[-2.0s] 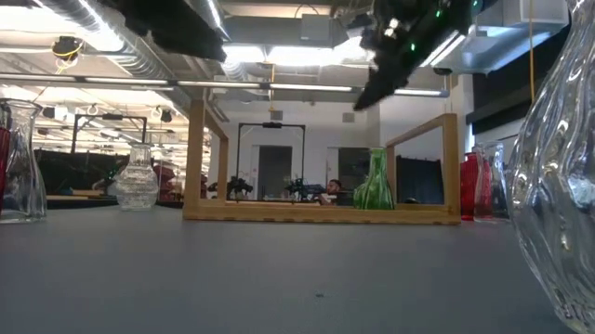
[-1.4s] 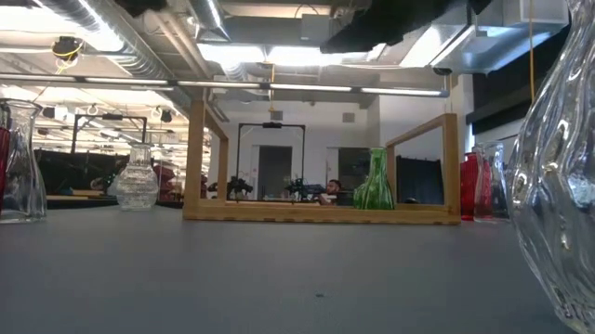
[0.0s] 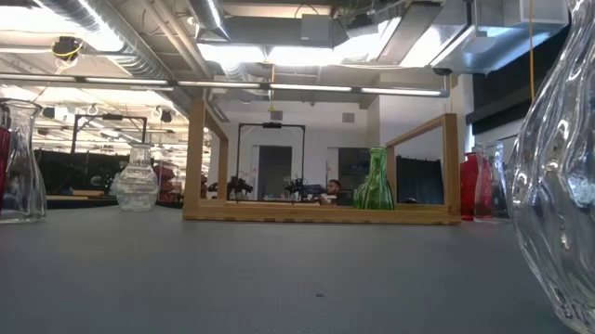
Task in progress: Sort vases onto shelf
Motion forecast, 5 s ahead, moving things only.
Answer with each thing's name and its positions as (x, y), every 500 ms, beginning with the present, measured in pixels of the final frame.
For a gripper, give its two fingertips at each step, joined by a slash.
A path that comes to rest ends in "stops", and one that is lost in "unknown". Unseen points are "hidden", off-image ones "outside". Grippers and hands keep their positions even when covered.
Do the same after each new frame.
green embossed glass vase: hidden hidden hidden hidden hidden hidden hidden hidden (185, 58) (236, 104) (250, 142)
robot's left gripper: outside outside outside outside outside outside outside outside outside (246, 61)/(246, 43) (247, 100)/(243, 84)
robot's right gripper: outside outside outside outside outside/(339, 1) outside/(339, 1) outside/(339, 2) outside/(343, 15) (400, 52)/(383, 70) (391, 63)/(376, 77) (386, 64)/(373, 75)

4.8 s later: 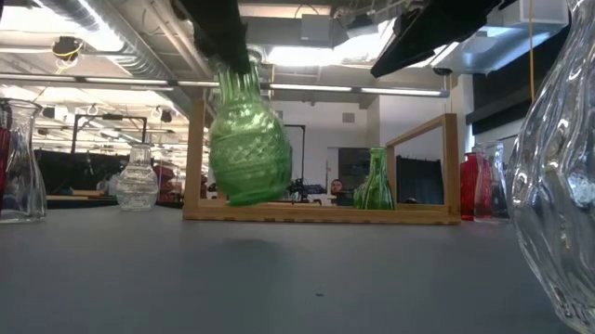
green embossed glass vase: (248, 135) (254, 152) (258, 162) (256, 164) (254, 163) (254, 163) (254, 163) (254, 163) (254, 163) (254, 163) (273, 157)
robot's left gripper: (247, 91)/(245, 74) (257, 95)/(253, 78) (273, 106)/(273, 93) (267, 95)/(262, 79) (253, 80)/(246, 63) (179, 43)/(169, 28) (139, 86)/(118, 84) (132, 73)/(108, 70) (134, 80)/(113, 76) stops
robot's right gripper: (387, 63)/(373, 75) (386, 64)/(372, 74) (384, 61)/(370, 71) (384, 61)/(370, 71) (380, 55)/(367, 67) (343, 40)/(330, 58) (311, 1)/(304, 37) outside/(262, 41) (242, 67)/(257, 103) (239, 88)/(252, 116) (263, 85)/(264, 99)

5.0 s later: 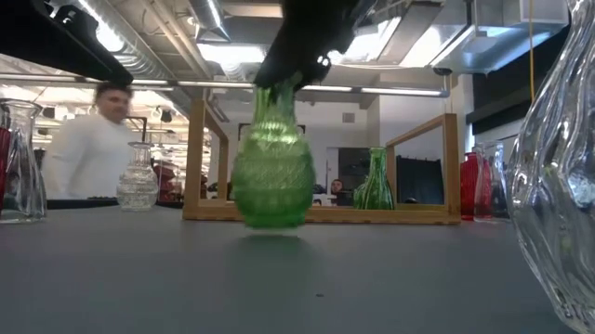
green embossed glass vase: (273, 157) (331, 91) (359, 114) (384, 141) (393, 165) (394, 169) (393, 175) stops
robot's left gripper: (132, 81)/(109, 76) (132, 81)/(110, 76) (132, 81)/(110, 76) (135, 79)/(114, 73) (147, 83)/(132, 79) (146, 84)/(132, 79) (147, 83)/(132, 78) (146, 83)/(132, 78) (146, 83)/(132, 78) (164, 88)/(158, 86) (179, 73)/(178, 64)
robot's right gripper: (263, 85)/(264, 99) (324, 38)/(323, 49) (357, 55)/(359, 63) (374, 112)/(378, 115) (380, 131)/(386, 133) (382, 135)/(388, 136) (379, 142)/(386, 144) (378, 149)/(387, 150) (381, 142)/(391, 144) (383, 105)/(394, 112) (423, 81)/(435, 91)

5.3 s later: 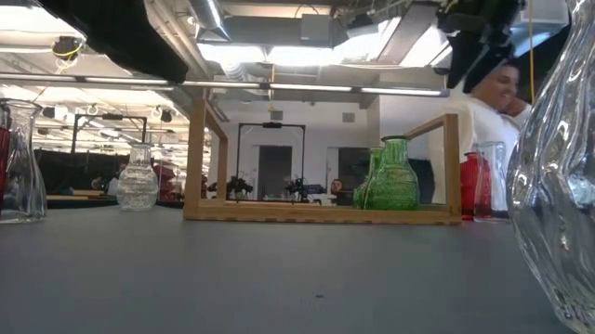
clear tapered glass vase: (491, 183) (491, 183) (491, 183) (491, 183) (493, 183) (496, 182) (506, 178) (506, 167) (466, 128) (415, 98) (346, 83)
robot's right gripper: (450, 88)/(465, 92) (468, 101)/(489, 100) (469, 130)/(494, 128) (473, 156)/(499, 153) (479, 160)/(493, 158) (484, 153)/(498, 153) (500, 145)/(511, 148) (504, 130)/(509, 138) (476, 78)/(475, 98) (409, 42)/(411, 59) (352, 48)/(359, 57)

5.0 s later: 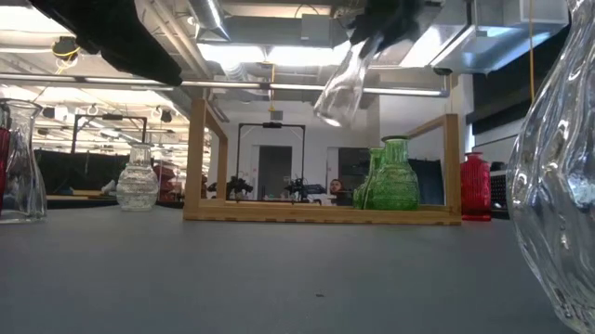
clear tapered glass vase: (346, 83) (338, 140) (341, 173) (335, 179) stops
robot's left gripper: (183, 83)/(181, 74) (183, 82)/(182, 73) (183, 82)/(182, 72) (184, 81)/(183, 71) (184, 81)/(183, 71) (184, 81)/(183, 71) (184, 80)/(183, 70) (185, 79)/(184, 69) (186, 78)/(185, 65) (191, 75)/(192, 59) (192, 71)/(193, 52)
robot's right gripper: (352, 48)/(359, 57) (337, 113)/(346, 116) (339, 147)/(348, 148) (332, 156)/(341, 156) (330, 157)/(343, 156) (332, 150)/(347, 150) (350, 89)/(358, 96) (422, 42)/(422, 60) (555, 4)/(545, 33) outside outside

